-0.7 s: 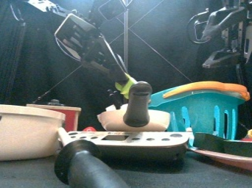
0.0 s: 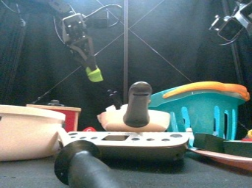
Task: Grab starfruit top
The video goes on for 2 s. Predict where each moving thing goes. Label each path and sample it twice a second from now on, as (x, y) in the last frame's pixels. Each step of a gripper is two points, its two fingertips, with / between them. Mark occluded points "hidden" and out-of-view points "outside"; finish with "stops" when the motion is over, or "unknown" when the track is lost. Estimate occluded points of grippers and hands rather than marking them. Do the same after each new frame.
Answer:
green starfruit piece: (94, 74) (94, 87) (93, 90) (92, 92) (91, 94)
left gripper: (93, 70)/(95, 69) (91, 83)/(93, 82) (89, 86)/(91, 85) (88, 88)/(90, 87) (87, 90)/(89, 89)

